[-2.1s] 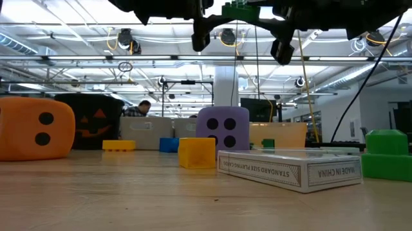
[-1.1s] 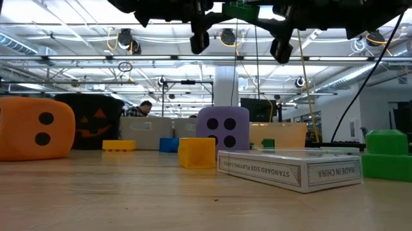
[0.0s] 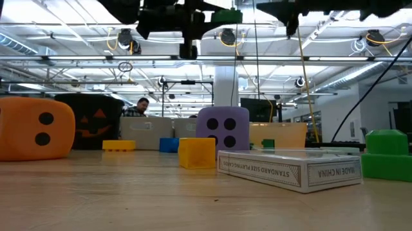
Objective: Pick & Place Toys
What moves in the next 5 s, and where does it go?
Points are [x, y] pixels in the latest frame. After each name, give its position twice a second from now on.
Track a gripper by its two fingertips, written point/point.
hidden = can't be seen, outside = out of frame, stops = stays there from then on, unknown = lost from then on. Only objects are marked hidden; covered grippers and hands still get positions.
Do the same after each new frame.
dark green toy brick: [227, 17] [223, 17] [223, 16] [223, 15] [223, 12] [228, 7] [239, 13] [248, 44] [253, 86] [259, 113] [270, 124]
robot's left gripper: [222, 22]/[223, 11] [219, 22]/[220, 11] [219, 21]/[220, 11] [219, 21]/[220, 11] [220, 20]/[220, 11] [221, 21]/outside [207, 8]/outside outside outside outside outside
robot's right gripper: outside/[256, 5] [236, 13]/[238, 9] [227, 24]/[229, 11] [226, 21]/[227, 7] [226, 15]/[226, 9] [229, 8]/[230, 2] [247, 6]/[248, 1] [251, 49]/[252, 46] [262, 82]/[262, 82] [261, 101]/[262, 101] [272, 111]/[273, 112]

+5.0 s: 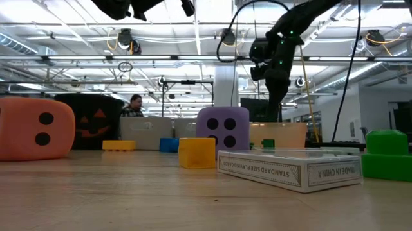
robot's right gripper: [272, 111]/[273, 112] [274, 123]/[275, 124] [269, 130]/[270, 130] [266, 130]/[267, 130] [265, 129]/[266, 129] [265, 130]/[266, 129] [266, 122]/[267, 121] [253, 90]/[256, 91] [231, 49]/[234, 57] [200, 2]/[201, 14] outside/[231, 3]

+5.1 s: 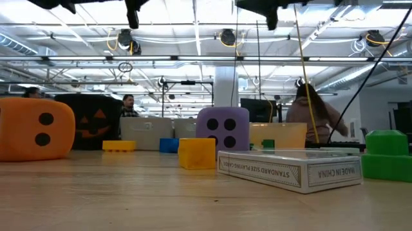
pale mint toy brick: [340, 151] [340, 151] [340, 151] [340, 151] [340, 151] [341, 151] [342, 151] [326, 92] [263, 40] [242, 40] [237, 41]
robot's left gripper: outside outside outside outside outside outside outside outside [197, 7]/outside [222, 37]/[227, 21] [228, 37]/[232, 20]
robot's right gripper: outside/[237, 5] [314, 50]/[310, 54] [344, 93]/[337, 94] [346, 129]/[339, 128] [343, 146]/[336, 145] [346, 156]/[339, 153] [353, 151]/[350, 150] [330, 91]/[330, 94] [256, 45]/[258, 47] [240, 43]/[241, 45] [237, 47]/[238, 49]

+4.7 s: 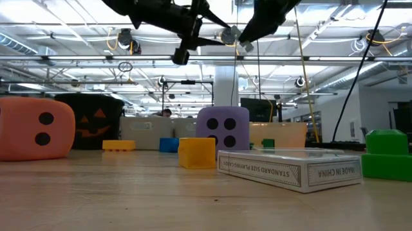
pale mint toy brick: [242, 39] [234, 42] [234, 41] [234, 43] [241, 39] [333, 136] [351, 156] stops
robot's left gripper: [225, 42]/[230, 26] [225, 44]/[230, 28] [225, 43]/[230, 29] [226, 38]/[228, 33] [227, 35]/[227, 34] [225, 35]/[226, 33] outside outside outside outside outside
robot's right gripper: [240, 43]/[241, 46] [233, 44]/[234, 47] [232, 43]/[233, 46] [233, 43]/[234, 47] [227, 32]/[229, 41] [230, 39]/[232, 45] [238, 35]/[239, 41] outside/[279, 14] [343, 38]/[332, 55] [335, 88]/[336, 98] [350, 128]/[347, 130]

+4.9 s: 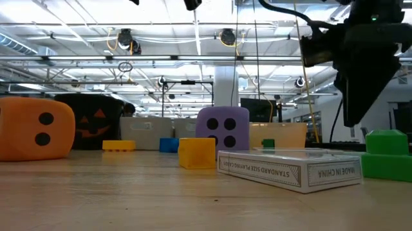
pale mint toy brick: [351, 156] [350, 151] [352, 153] [353, 155] [328, 118] [283, 57] [240, 14] [228, 17] [228, 25] [225, 31] [217, 33]
robot's left gripper: outside outside outside outside outside outside [222, 3]/outside [216, 27]/[222, 4] [216, 28]/[221, 6] [215, 32]/[221, 11] [208, 44]/[216, 24]
robot's right gripper: [349, 123]/[347, 126] [348, 143]/[344, 142] [366, 165]/[362, 165] [365, 165]/[363, 165] [343, 128]/[344, 132] [276, 51]/[277, 60] [238, 14]/[239, 21] [229, 21]/[231, 26] [233, 36]/[235, 40] [222, 33]/[224, 37] [216, 35]/[218, 39]

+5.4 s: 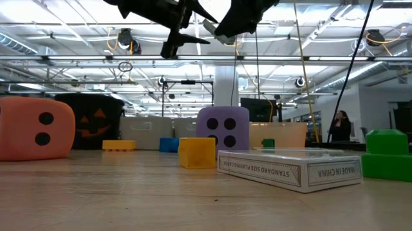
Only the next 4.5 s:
pale mint toy brick: [218, 32] [217, 33] [215, 32] [214, 30] [205, 13] hidden hidden hidden hidden [245, 42]
robot's left gripper: [210, 42]/[217, 22] [212, 36]/[216, 25] [213, 34]/[214, 30] [211, 34]/[212, 29] [203, 12]/[203, 7] outside outside outside outside outside
robot's right gripper: [217, 35]/[218, 39] [217, 35]/[218, 38] [215, 33]/[217, 37] [220, 20]/[223, 30] outside/[233, 3] outside outside/[216, 3] outside outside [235, 21]/[236, 22]

